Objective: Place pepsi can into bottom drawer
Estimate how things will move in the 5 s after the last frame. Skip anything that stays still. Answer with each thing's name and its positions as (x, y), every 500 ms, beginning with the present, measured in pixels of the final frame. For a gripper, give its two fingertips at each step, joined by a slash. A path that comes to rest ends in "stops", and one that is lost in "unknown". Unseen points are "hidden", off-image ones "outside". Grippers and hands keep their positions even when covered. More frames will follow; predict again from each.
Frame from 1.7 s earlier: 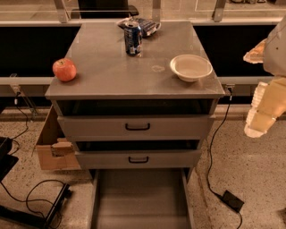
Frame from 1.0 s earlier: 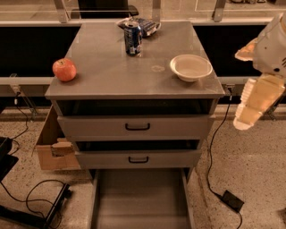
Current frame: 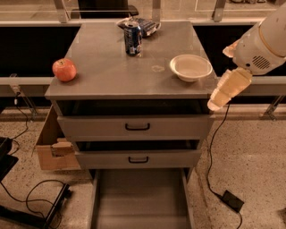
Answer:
robot gripper with yellow fingers: (212, 107)/(223, 51) (196, 88)/(213, 38) (181, 69)/(202, 25) (171, 60)/(199, 26) (165, 54)/(197, 28) (150, 51)/(179, 24) (135, 47)/(161, 21) (127, 40)/(153, 14) (124, 40)/(146, 20) (123, 40)/(139, 27) (124, 39)/(134, 30)

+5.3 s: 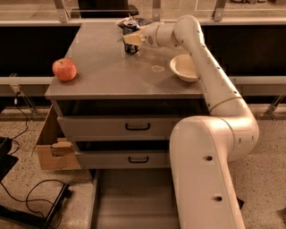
blue pepsi can: (131, 38) (137, 25) (151, 6) (158, 4) (166, 2) (172, 22) (172, 85) (167, 98) (164, 106) (165, 128) (167, 152)
robot gripper with yellow fingers: (124, 39)/(133, 30) (129, 26)/(138, 18) (142, 5)/(151, 0) (149, 3)/(159, 0) (157, 1)/(168, 0) (162, 22)/(174, 18) (161, 89)/(175, 72) (157, 102)/(170, 85) (155, 110)/(167, 93) (157, 134)/(168, 115) (160, 159)/(169, 136)

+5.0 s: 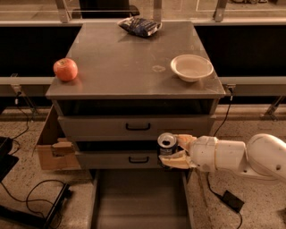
blue pepsi can: (167, 152) (163, 163) (160, 174) (156, 181) (152, 188) (149, 192) (147, 190) (142, 188) (138, 189) (134, 193) (132, 195)
robot gripper with yellow fingers: (160, 159)/(169, 136) (156, 170)/(165, 148) (153, 182)/(161, 160) (150, 189)/(157, 168) (147, 196)/(154, 175) (144, 200)/(150, 180) (141, 197)/(148, 178) (137, 194)/(143, 177) (134, 195)/(139, 179) (131, 200)/(136, 183) (129, 202)/(134, 185)

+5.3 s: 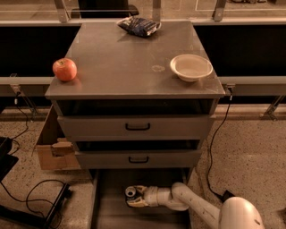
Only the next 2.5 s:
blue pepsi can: (131, 196) (130, 197) (129, 198) (131, 203) stops
robot gripper with yellow fingers: (127, 203)/(132, 187) (126, 204)/(132, 188) (125, 206)/(131, 188) (128, 214)/(133, 182) (133, 216)/(138, 178) (137, 216)/(143, 177)

